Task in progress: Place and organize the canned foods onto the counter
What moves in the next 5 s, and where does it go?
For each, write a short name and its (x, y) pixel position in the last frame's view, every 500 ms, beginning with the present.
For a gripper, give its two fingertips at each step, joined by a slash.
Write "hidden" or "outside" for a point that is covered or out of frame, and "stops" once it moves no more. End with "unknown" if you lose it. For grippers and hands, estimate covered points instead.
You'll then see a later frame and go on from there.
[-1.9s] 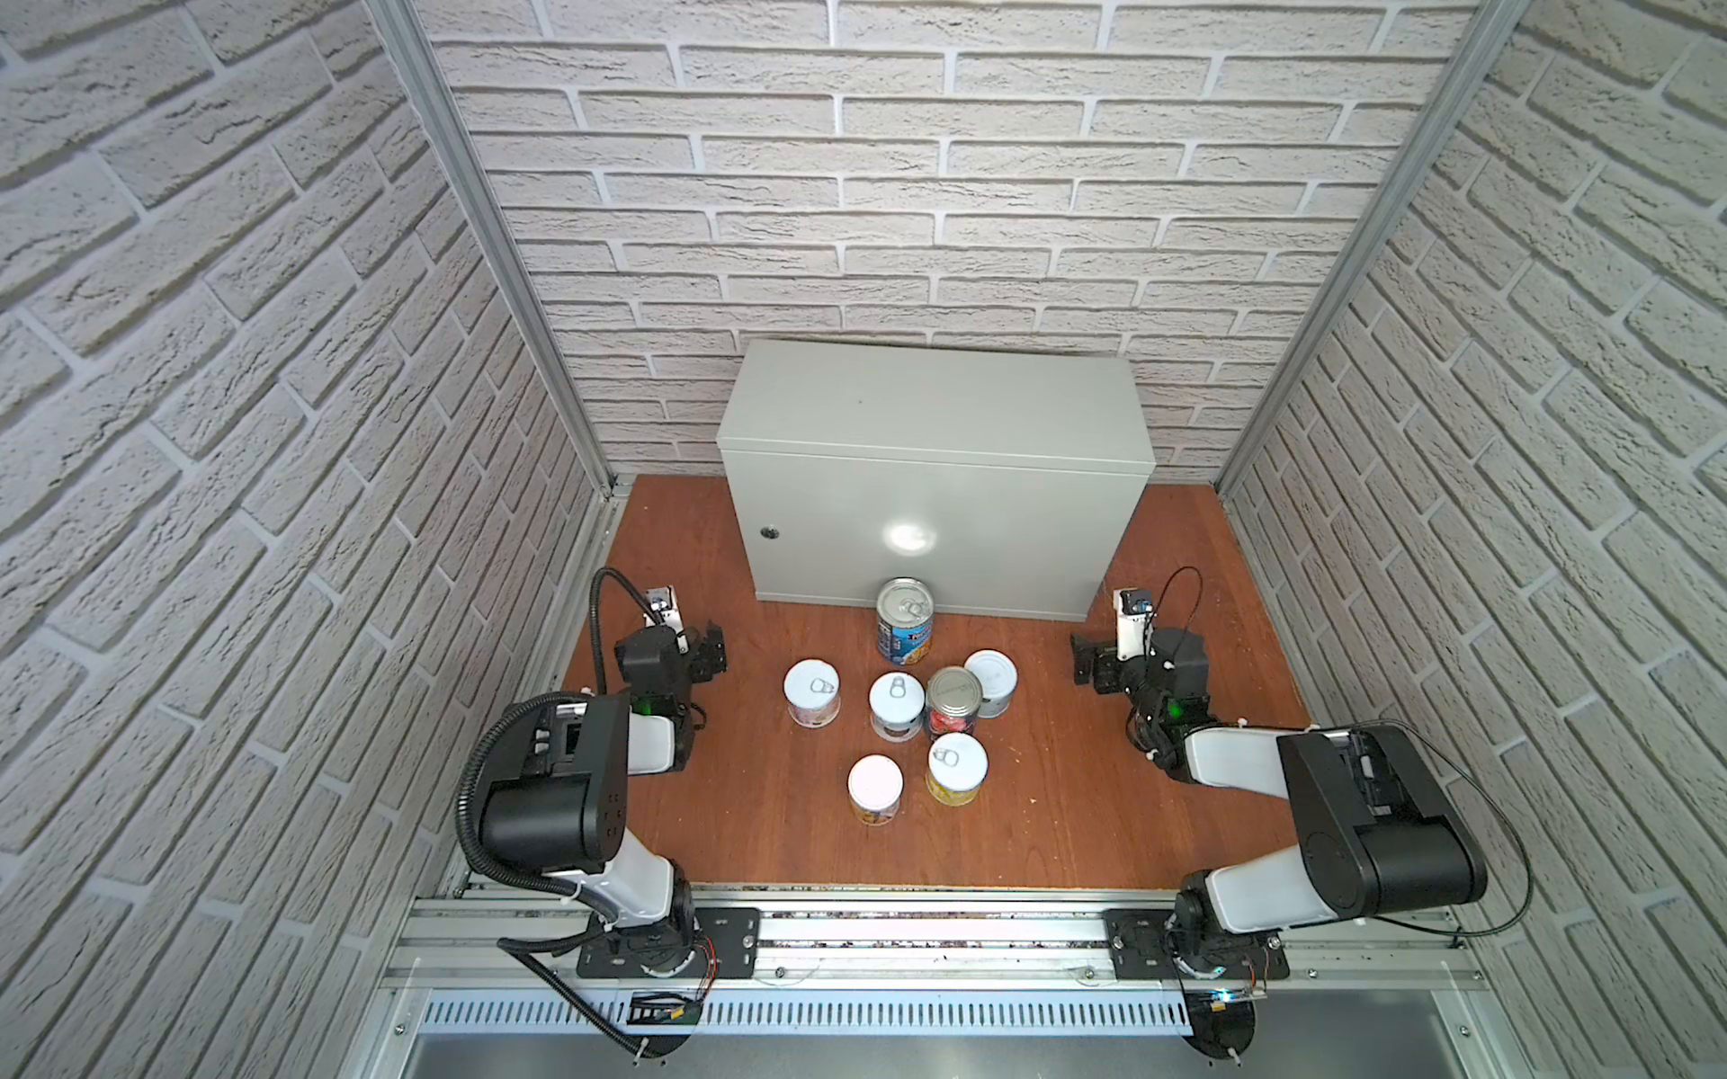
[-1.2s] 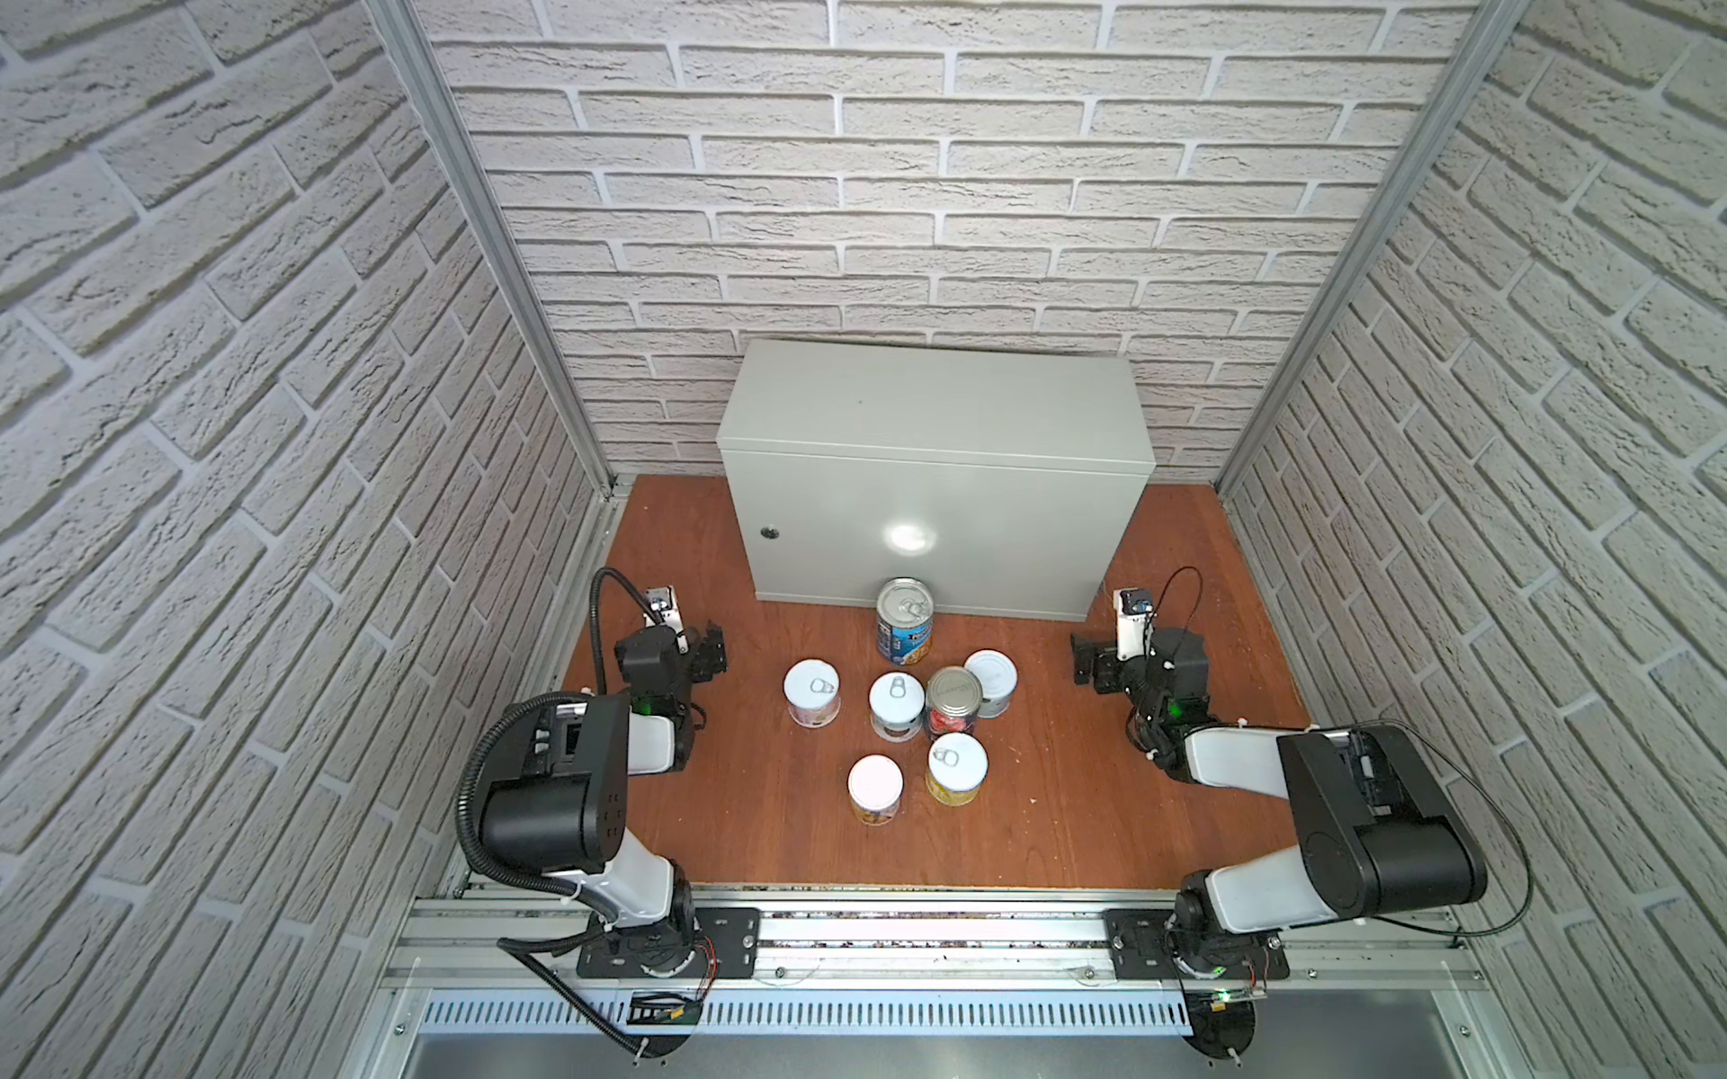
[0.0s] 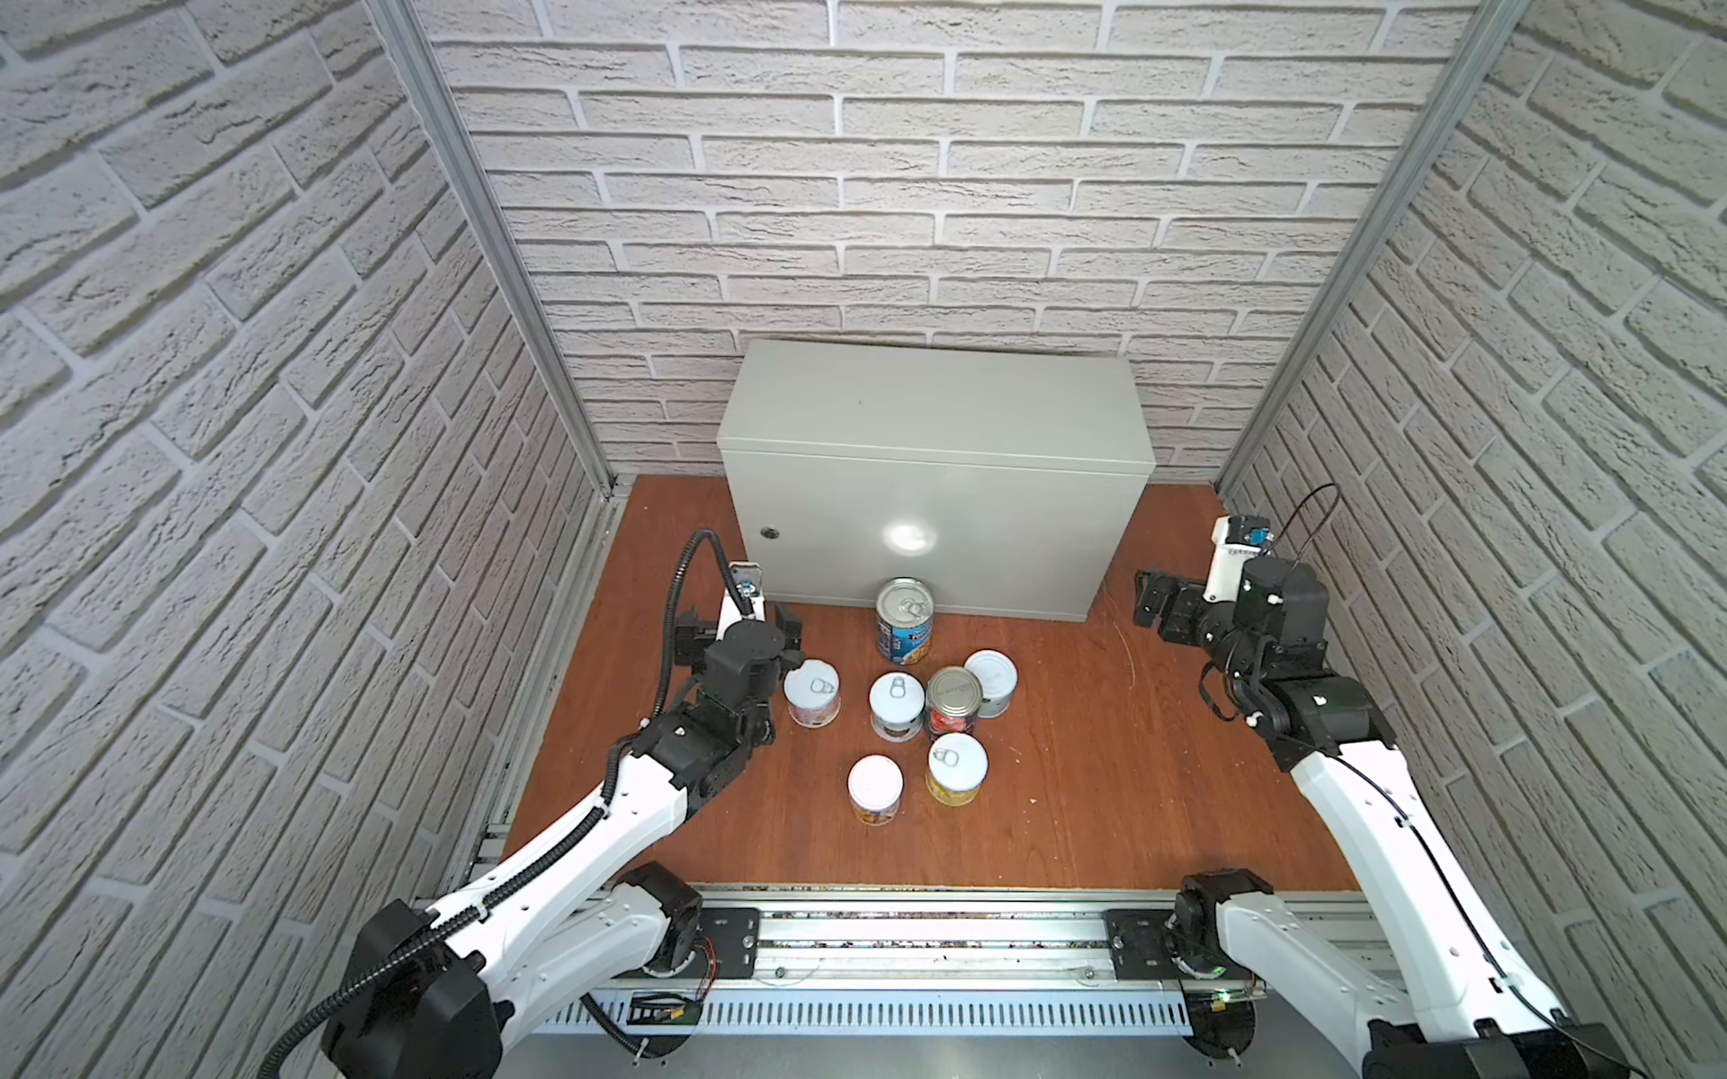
robot's left gripper: (700, 607)/(777, 607) (721, 646)/(799, 651) (711, 665)/(789, 665) (712, 679)/(789, 677) (714, 688)/(790, 685) (715, 689)/(791, 687) (722, 693)/(797, 694) stops
robot's right gripper: (1139, 574)/(1214, 588) (1106, 625)/(1173, 630) (1035, 685)/(1098, 669) (976, 702)/(1036, 691) (931, 710)/(990, 693) (929, 706)/(986, 690) (928, 704)/(978, 689) (930, 702)/(979, 688) (933, 703)/(983, 691) (933, 693)/(983, 682) (940, 678)/(991, 670)

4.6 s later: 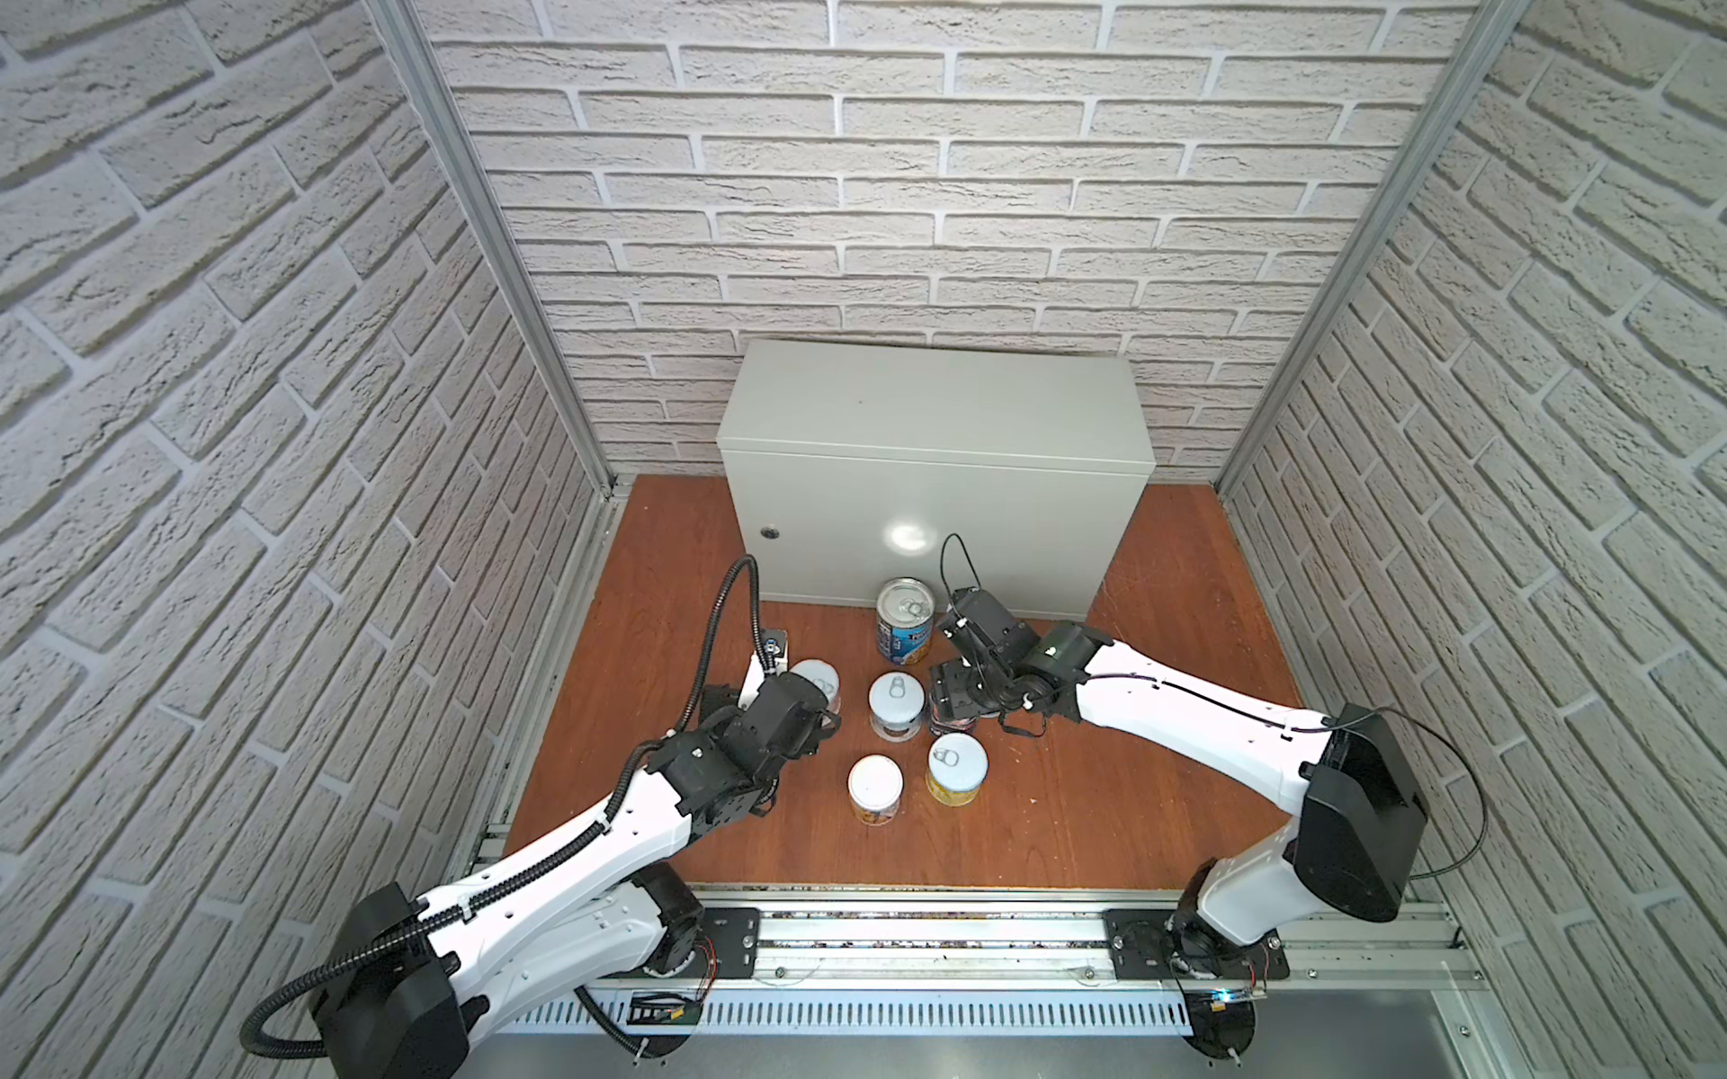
tall can with red and navy label: (953, 699) (953, 689) (953, 683) (951, 681) (947, 684) (943, 687) (938, 683) (933, 675) (932, 670) (937, 665) (942, 658)
robot's left gripper: (729, 691)/(803, 698) (733, 688)/(807, 697) (762, 685)/(832, 704) (833, 683)/(891, 722) (877, 678)/(928, 727) (912, 665)/(957, 718) (924, 648)/(969, 702) (917, 632)/(962, 682) (920, 635)/(958, 681) stops
robot's right gripper: (936, 692)/(986, 682) (943, 668)/(994, 664) (947, 657)/(998, 657) (943, 649)/(993, 651) (944, 652)/(993, 655) (939, 654)/(986, 659) (937, 647)/(981, 655) (933, 634)/(974, 645) stops

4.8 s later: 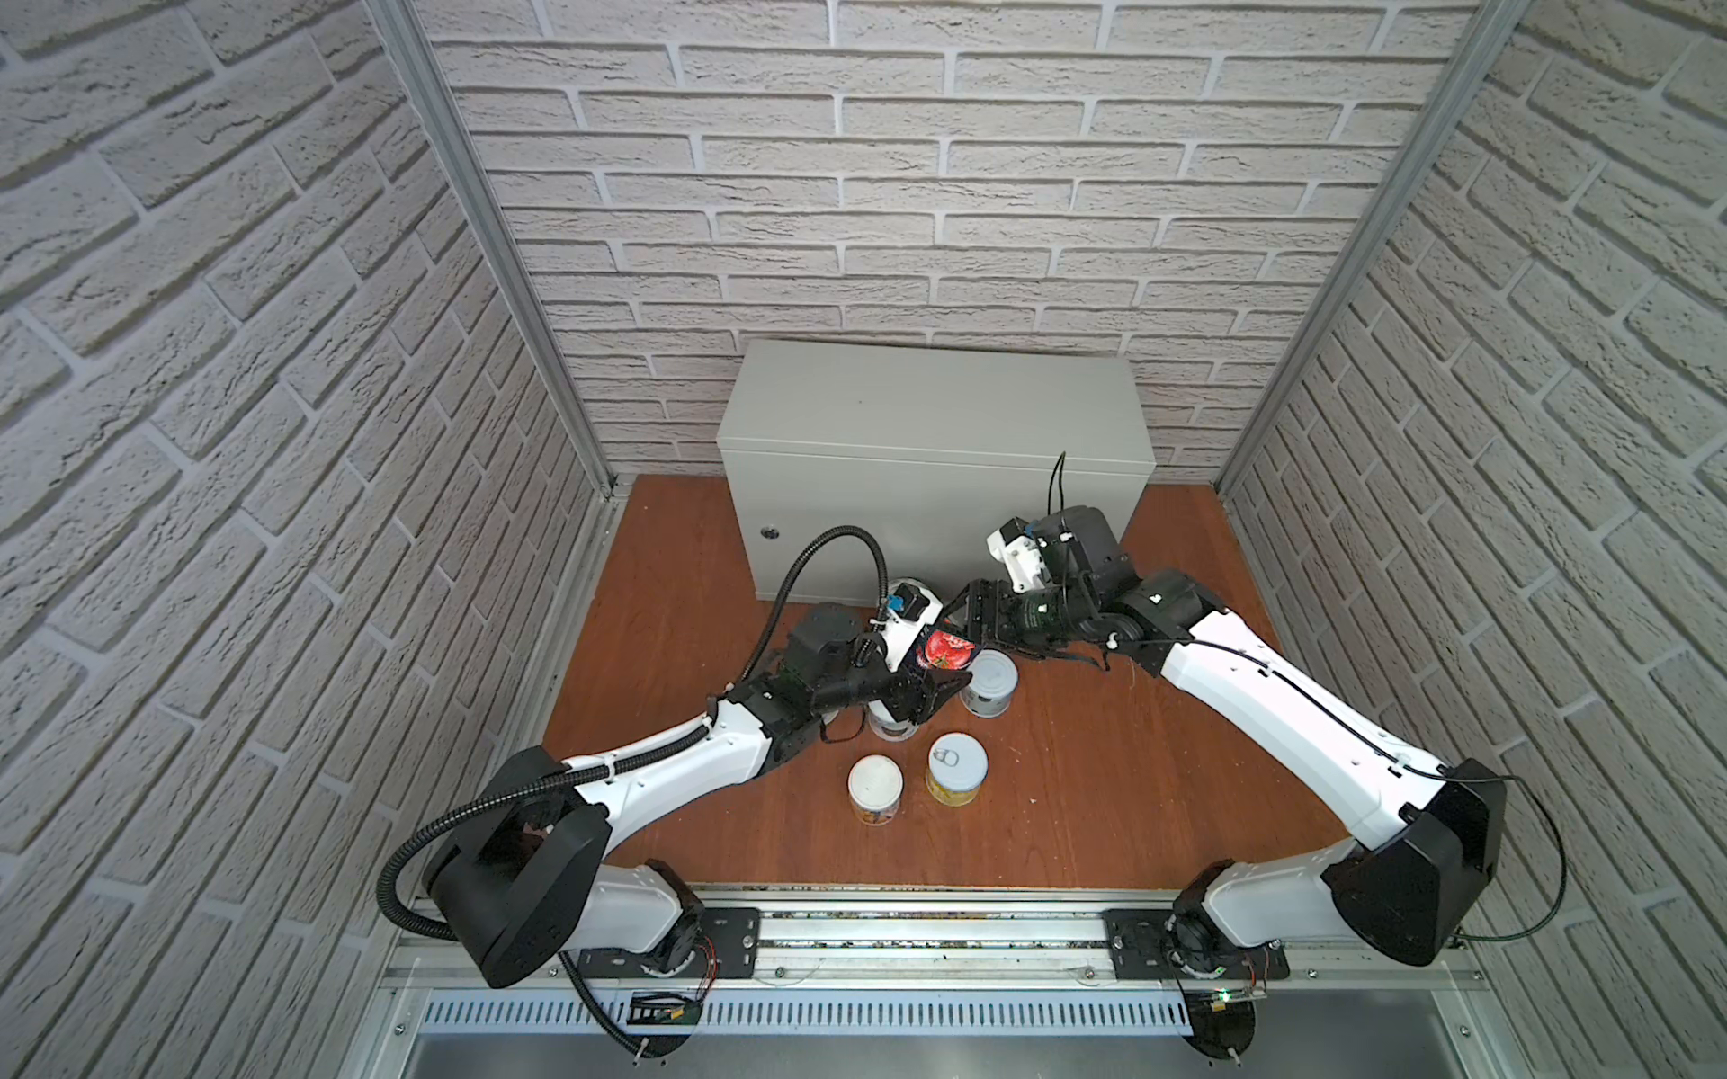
tall can with red and navy label: (942, 661) (942, 655) (921, 635) (895, 595) (878, 479) (857, 380) (822, 350) (801, 332) stops
robot's left gripper: (933, 637)/(967, 675) (933, 636)/(968, 670) (911, 632)/(950, 660) (873, 605)/(920, 634) (866, 478)/(922, 513) (819, 364)/(877, 389) (782, 324)/(835, 339) (787, 338)/(831, 349) (787, 328)/(831, 341) (787, 319)/(830, 332) (785, 321)/(845, 346)
robot's right gripper: (936, 623)/(977, 635) (935, 619)/(978, 632) (934, 618)/(980, 627) (974, 616)/(1024, 614) (989, 629)/(1038, 623) (1007, 638)/(1055, 625) (1032, 648)/(1085, 637) (1044, 644)/(1102, 640) (1051, 654)/(1108, 654) (1062, 656)/(1118, 657) (1063, 660)/(1122, 661)

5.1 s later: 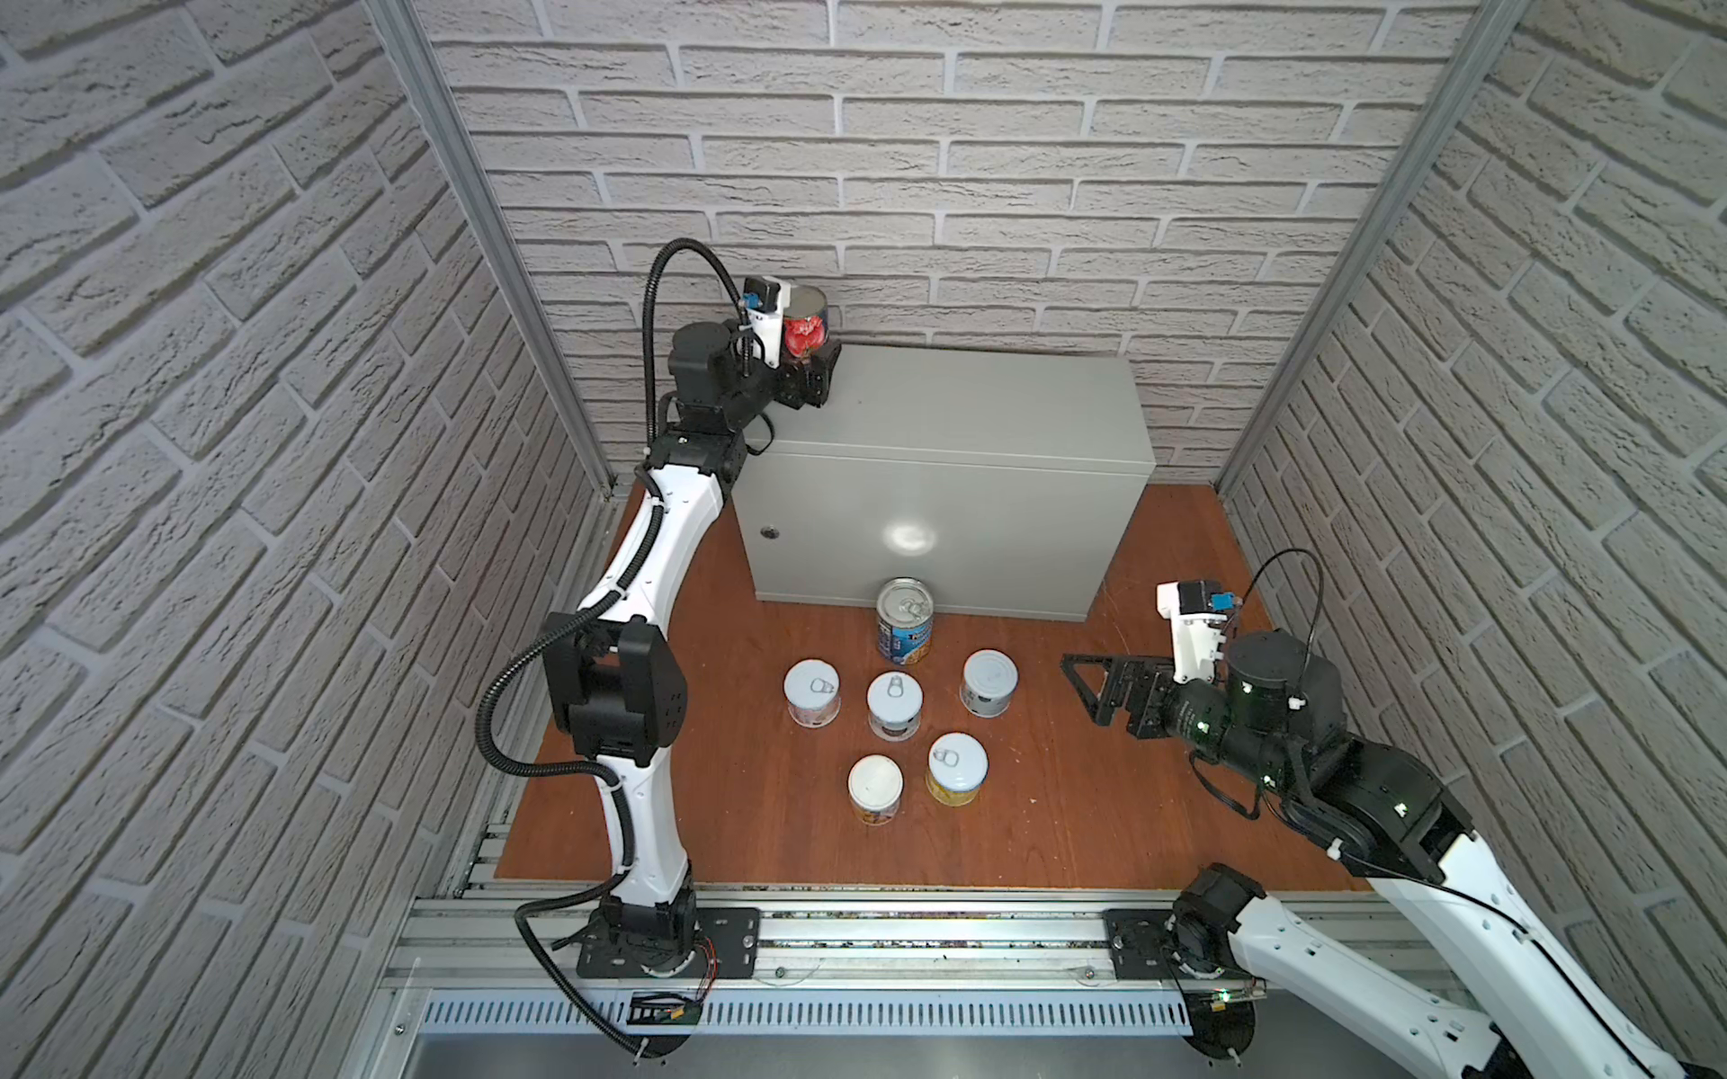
robot's left gripper: (780, 318)/(843, 344) (763, 339)/(834, 368) (753, 377)/(830, 404) (757, 446)/(839, 474) (730, 576)/(809, 598) (679, 635)/(762, 648) (717, 637)/(795, 653) (719, 641)/(795, 658) (711, 667)/(786, 681) stops
robot's right gripper: (1064, 661)/(1124, 662) (1079, 660)/(1141, 663) (1075, 666)/(1140, 668) (1019, 680)/(1083, 678) (981, 688)/(1041, 687) (945, 729)/(1006, 715) (943, 751)/(1005, 734) (947, 762)/(1009, 744) (930, 767)/(991, 744) stops

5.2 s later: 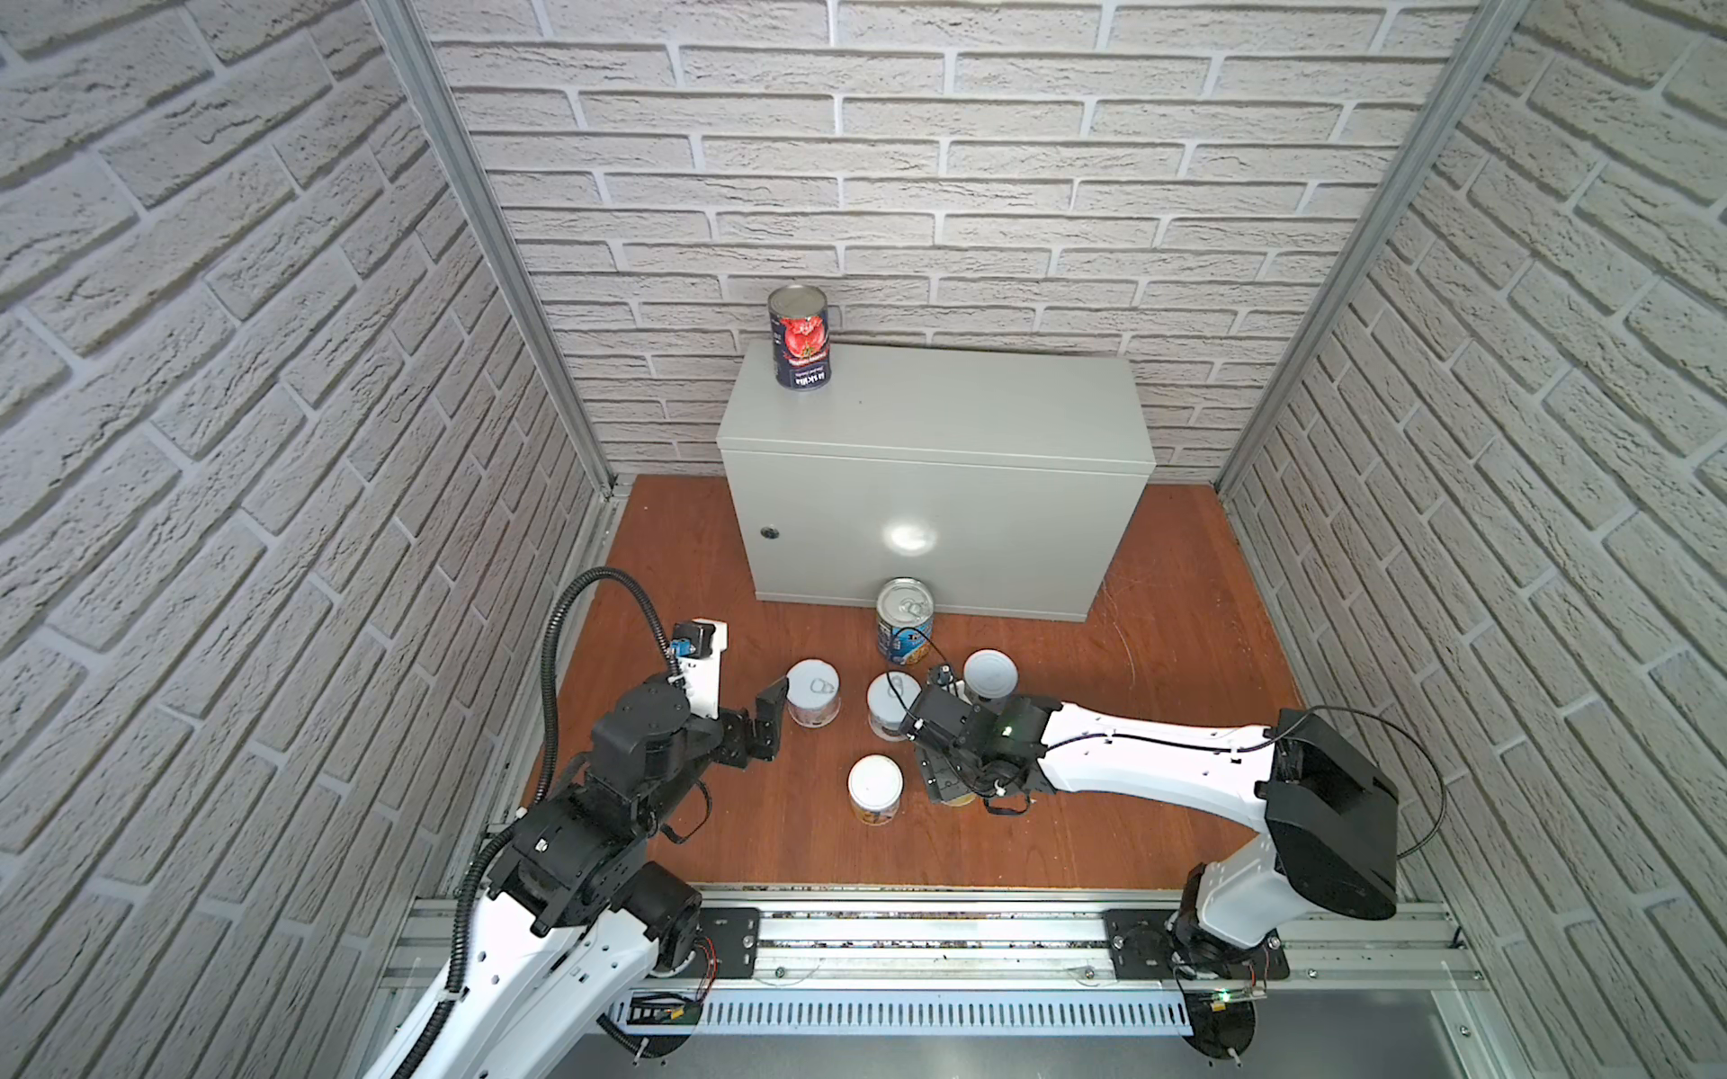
short can with yellow label: (955, 769) (952, 769) (948, 770) (946, 768) (933, 747) (917, 718) (907, 700) (892, 686) (883, 675) (913, 680) (962, 688)
robot's left gripper: (713, 670)/(788, 683) (719, 671)/(793, 685) (719, 671)/(793, 685) (721, 671)/(795, 686) (735, 675)/(807, 694) (740, 675)/(810, 699) (755, 678)/(820, 712) (779, 673)/(838, 720) (800, 664)/(853, 722) (837, 664)/(893, 725) (892, 670)/(946, 729)
robot's right gripper: (929, 770)/(981, 750) (921, 767)/(974, 748) (920, 780)/(971, 760) (921, 775)/(972, 756) (917, 762)/(967, 742) (896, 719)/(947, 702) (886, 703)/(937, 687) (871, 677)/(921, 662) (860, 685)/(903, 670) (898, 677)/(940, 664) (950, 695)/(992, 685)

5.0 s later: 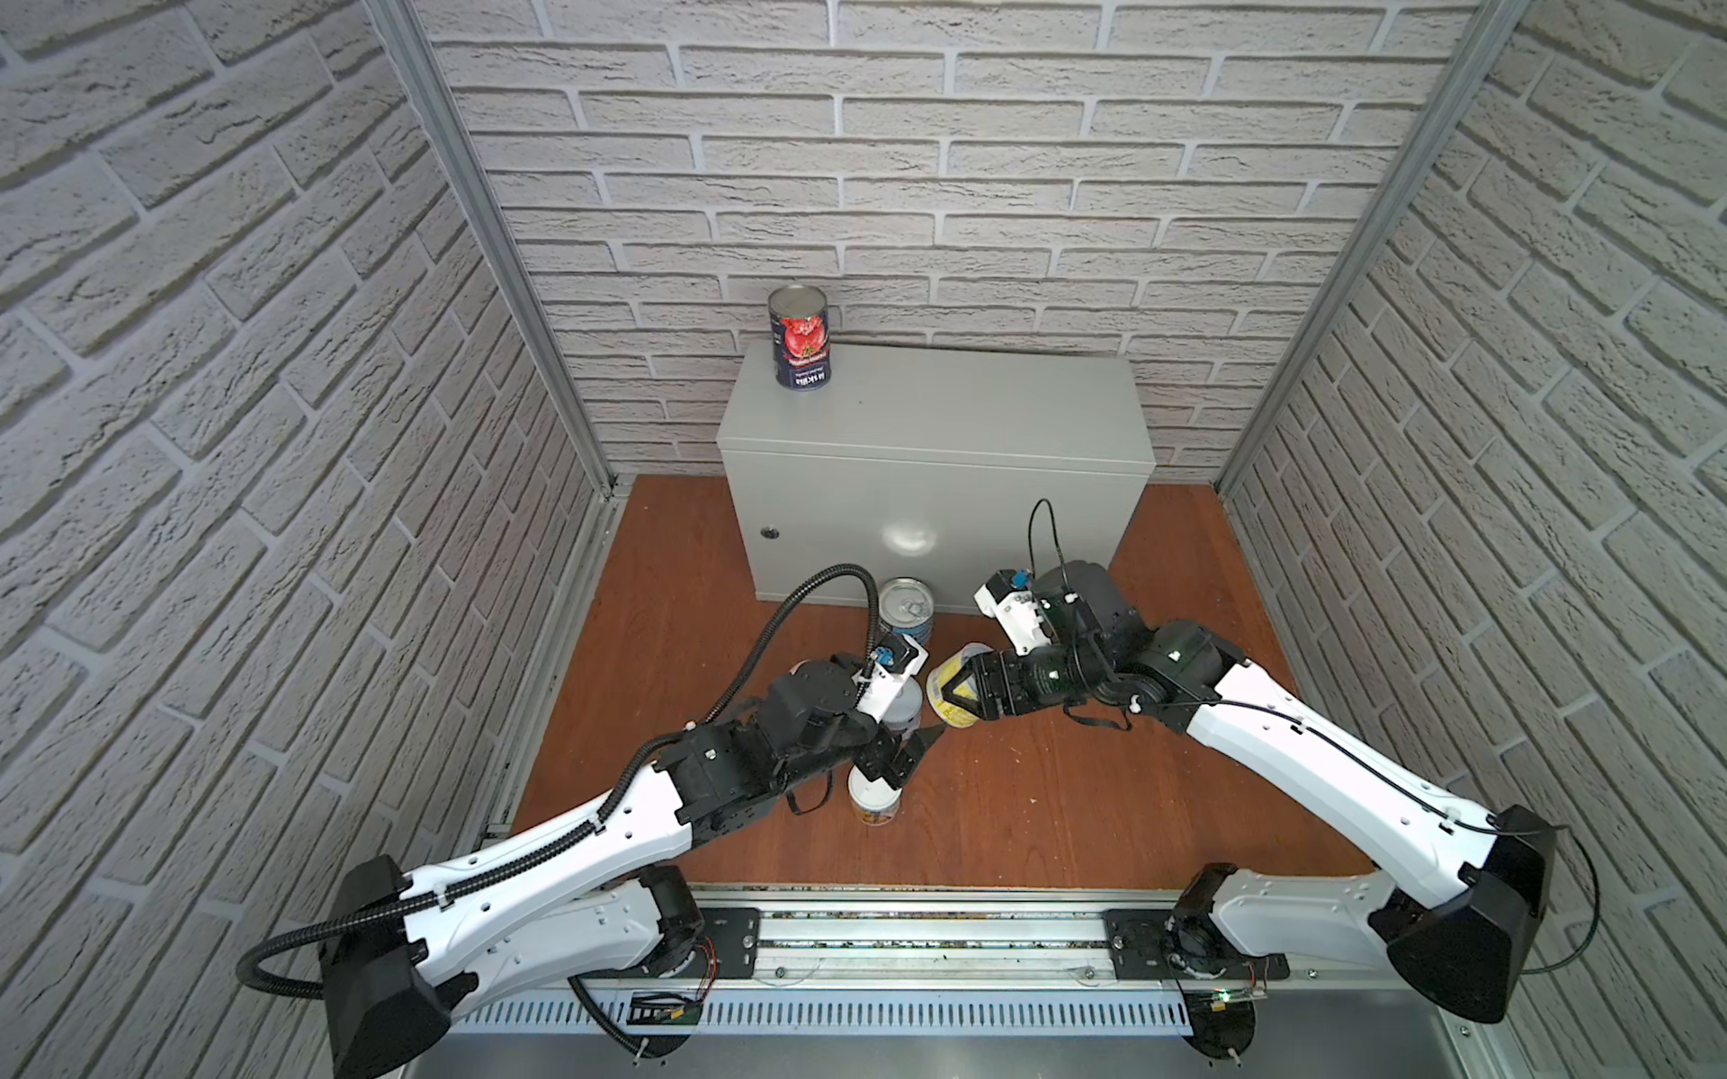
short can with yellow label: (961, 685) (973, 710) (974, 714) (974, 713) (974, 712) (974, 712) (971, 704) (960, 699) (953, 689) (935, 660) (923, 618)
robot's left gripper: (888, 670)/(943, 728) (935, 677)/(979, 743) (952, 682)/(992, 750) (965, 679)/(1004, 747) (976, 691)/(1004, 745) (973, 689)/(1003, 740) (967, 682)/(1000, 727) (945, 683)/(981, 724) (938, 665)/(978, 703) (912, 639)/(957, 677) (891, 577)/(942, 611)
robot's right gripper: (947, 693)/(989, 683) (960, 720)/(1000, 714) (959, 723)/(999, 719) (957, 725)/(995, 723) (954, 723)/(990, 722) (952, 720)/(988, 721) (952, 709)/(992, 711) (967, 721)/(1008, 720) (1004, 751)/(1048, 745) stops

